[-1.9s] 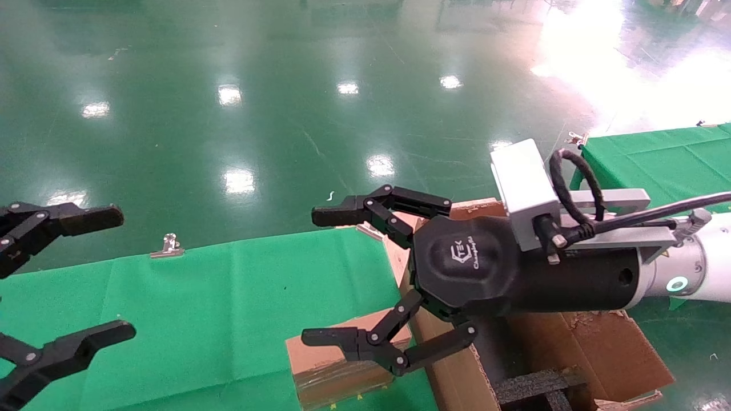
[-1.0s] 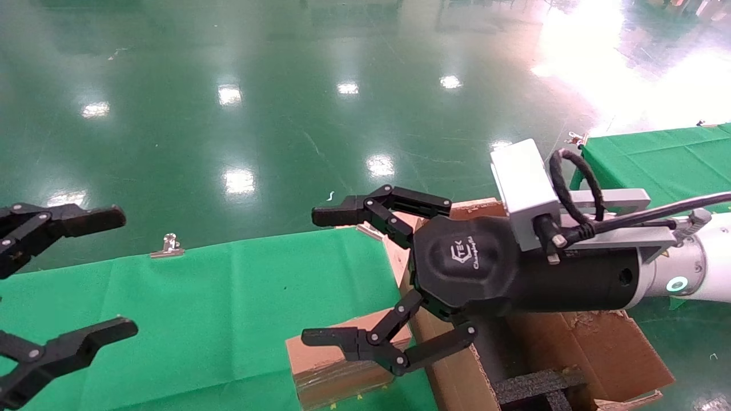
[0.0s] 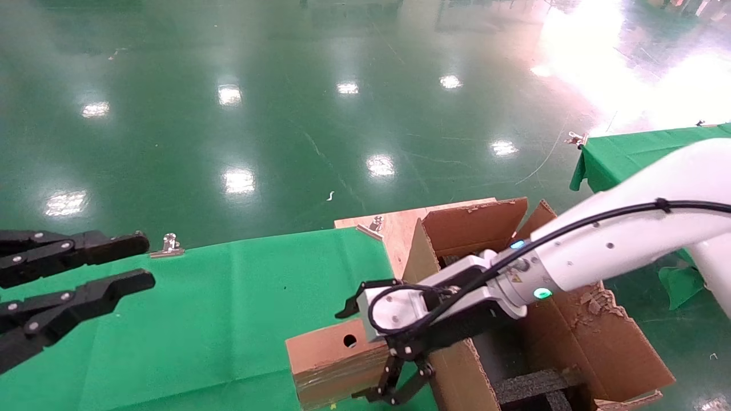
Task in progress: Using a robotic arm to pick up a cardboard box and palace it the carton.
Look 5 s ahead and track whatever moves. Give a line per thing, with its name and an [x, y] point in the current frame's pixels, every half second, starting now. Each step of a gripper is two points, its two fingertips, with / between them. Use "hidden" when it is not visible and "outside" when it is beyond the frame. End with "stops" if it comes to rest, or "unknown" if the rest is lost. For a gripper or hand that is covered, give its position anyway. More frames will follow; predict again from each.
small cardboard box: [347, 360] [347, 360] [347, 360] [347, 361] [349, 357] [349, 320] [379, 224] [431, 171] [512, 199] [553, 224] [564, 241]
robot's left gripper: [60, 297]/[55, 257] [63, 280]/[61, 270] [62, 278]/[61, 272] [62, 290]/[58, 261] [53, 316]/[44, 244] [40, 337]/[29, 234] [36, 341]/[25, 232] stops
robot's right gripper: [355, 394]/[339, 331] [367, 378]/[346, 323] [369, 378]/[346, 325] [366, 375]/[346, 330] [359, 368]/[348, 342] [357, 323]/[352, 311] [378, 209]/[375, 197] [423, 178]/[420, 166] [525, 198]/[524, 187] [565, 223]/[566, 213] [568, 237]/[571, 230]

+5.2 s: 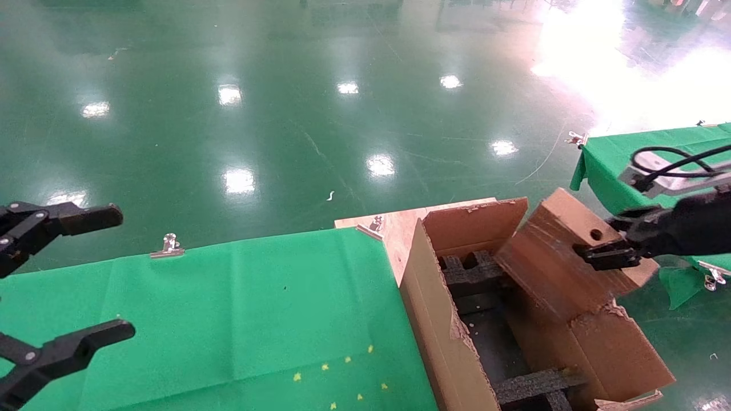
small cardboard box: [574, 255] [586, 268] [580, 284] [574, 299] [567, 313] [558, 317] [550, 325] [546, 329] [546, 330] [536, 333] [530, 336]
robot's right gripper: [577, 242]/[582, 236] [591, 257]/[598, 255] [592, 284]/[599, 282] [585, 300]/[591, 298] [570, 302]/[577, 299] [557, 304]/[563, 301] [549, 314]/[555, 311] [545, 322]/[550, 319] [543, 320]/[551, 317] [540, 309]/[557, 301] [519, 257]/[546, 241]

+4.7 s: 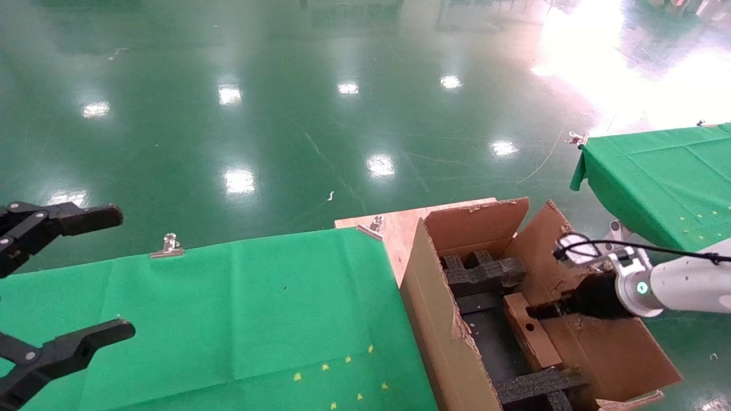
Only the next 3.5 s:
robot's right gripper: [536, 296]/[558, 286] [495, 228]/[522, 207] [442, 202]/[468, 172] [422, 211]/[446, 179] [374, 231]/[394, 193] [334, 257]/[351, 205] [310, 295]/[320, 220] [307, 336]/[310, 236]

